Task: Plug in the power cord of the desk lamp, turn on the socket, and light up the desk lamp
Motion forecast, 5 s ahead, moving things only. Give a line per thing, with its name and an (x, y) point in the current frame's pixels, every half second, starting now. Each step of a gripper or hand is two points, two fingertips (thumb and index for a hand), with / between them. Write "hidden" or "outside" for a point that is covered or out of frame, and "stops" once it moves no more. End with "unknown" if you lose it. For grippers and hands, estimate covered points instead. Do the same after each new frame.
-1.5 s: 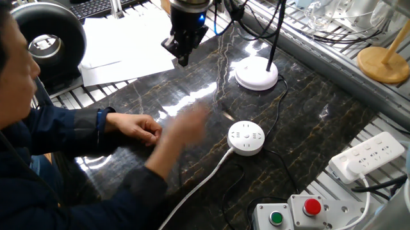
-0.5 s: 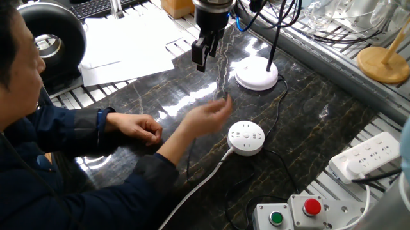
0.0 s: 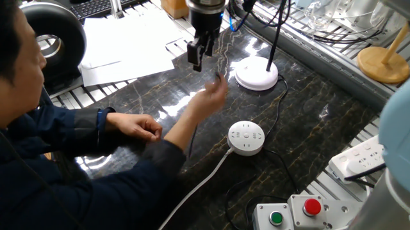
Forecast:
black power plug: (217, 77) (211, 70) (204, 62) (197, 55) (195, 52) stops
hand on the right: (215, 82)/(222, 76) (213, 75)/(218, 69) (211, 68)/(215, 62) (209, 60)/(212, 54) (210, 57)/(210, 50) (208, 55)/(209, 49) (207, 55)/(208, 49) stops
gripper: (197, 69)/(208, 55) (191, 70)/(201, 57) (192, 71)/(199, 61) (193, 70)/(199, 61) (193, 68)/(197, 59) (191, 67)/(194, 59) (190, 66)/(192, 57) (190, 64)/(191, 55) (192, 66)/(193, 57) (193, 67)/(193, 61) (191, 64)/(191, 64)

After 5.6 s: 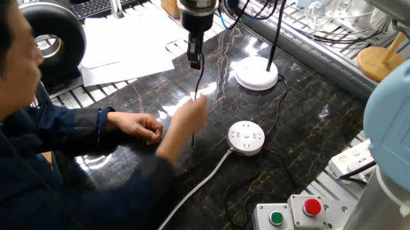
black power plug: (196, 56) (208, 60) (214, 58) (212, 57) (211, 55) (211, 55) (214, 55) (214, 55) (212, 54) (206, 53) (191, 57)
round white power socket: (246, 138) (246, 138) (239, 129) (217, 102) (210, 98) (203, 92) (190, 95) (193, 92) (193, 91) (192, 89) (195, 90)
hand on the left: (158, 139)/(161, 132) (158, 139)/(161, 132) (158, 139)/(161, 132) (158, 139)/(161, 132) (158, 130)/(161, 123) (160, 113)/(162, 107) (160, 117)/(163, 111) (161, 118)/(164, 112) (162, 117)/(165, 111) (164, 112)/(167, 106) (163, 108)/(169, 103)
hand on the right: (195, 99)/(203, 95) (205, 137)/(210, 136) (230, 137)/(241, 139) (190, 128)/(203, 130) (173, 141)/(182, 145) (169, 126)/(178, 128) (196, 138)/(207, 142) (193, 127)/(202, 131) (177, 125)/(184, 129) (161, 118)/(167, 122) (151, 120)/(157, 123)
gripper: (193, 64)/(193, 64) (208, 63)/(208, 63) (213, 59)/(213, 59) (210, 58)/(211, 58) (209, 57)/(209, 56) (210, 57)/(210, 57) (213, 57)/(213, 57) (214, 57)/(214, 56) (211, 56)/(211, 56) (206, 55)/(206, 54) (189, 59)/(189, 58)

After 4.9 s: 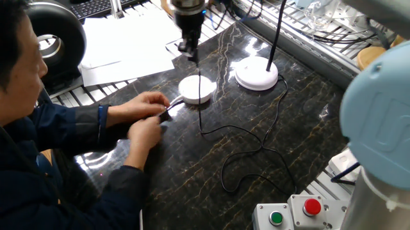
black power plug: (193, 56) (186, 62) (183, 65) (182, 67) (183, 66) (184, 68) (195, 78) (197, 80) (190, 76) (189, 75) (191, 78)
hand on the left: (163, 109)/(169, 104) (161, 105)/(168, 99) (159, 102)/(168, 94) (153, 98)/(163, 91) stops
hand on the right: (154, 118)/(160, 121) (137, 131)/(143, 134) (127, 127)/(134, 130) (127, 124)/(135, 128) (128, 124)/(136, 128) (128, 124)/(136, 128) (128, 124)/(136, 128) (128, 124)/(136, 128) (151, 130)/(159, 133) (208, 144)/(217, 146) (204, 138)/(213, 138)
gripper: (193, 57)/(193, 57) (185, 61)/(185, 60) (182, 65)/(183, 64) (181, 68)/(181, 68) (182, 66)/(183, 66) (183, 66)/(183, 66) (194, 78)/(194, 77) (194, 80)/(194, 79) (189, 76)/(189, 75) (188, 76)/(188, 76) (191, 80)/(191, 80)

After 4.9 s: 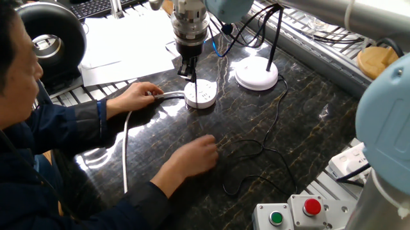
black power plug: (192, 77) (190, 84) (191, 85) (191, 88) (192, 89) (193, 91) stops
hand on the left: (154, 98)/(163, 93) (155, 99)/(163, 94) (155, 102)/(163, 96) (154, 104)/(161, 98) (155, 105)/(161, 98) (155, 105)/(161, 99) (155, 105)/(161, 99) (155, 105)/(161, 100) (155, 106)/(162, 100) (155, 107)/(162, 102) (156, 109)/(163, 104)
gripper: (190, 78)/(190, 77) (191, 85)/(191, 84) (191, 86)/(191, 86) (191, 89)/(192, 88) (190, 91)/(190, 91) stops

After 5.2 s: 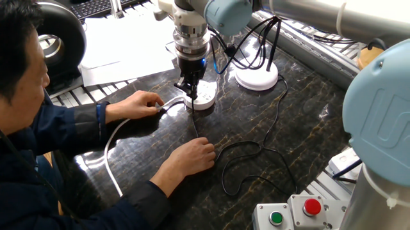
gripper: (191, 94)/(191, 93) (190, 93)/(191, 93) (193, 90)/(193, 90) (192, 90)/(192, 90) (186, 94)/(195, 83) (179, 89)/(190, 71) (188, 72)/(188, 72) (196, 58)/(197, 58) (190, 62)/(190, 61) (195, 73)/(195, 73) (197, 80)/(197, 80)

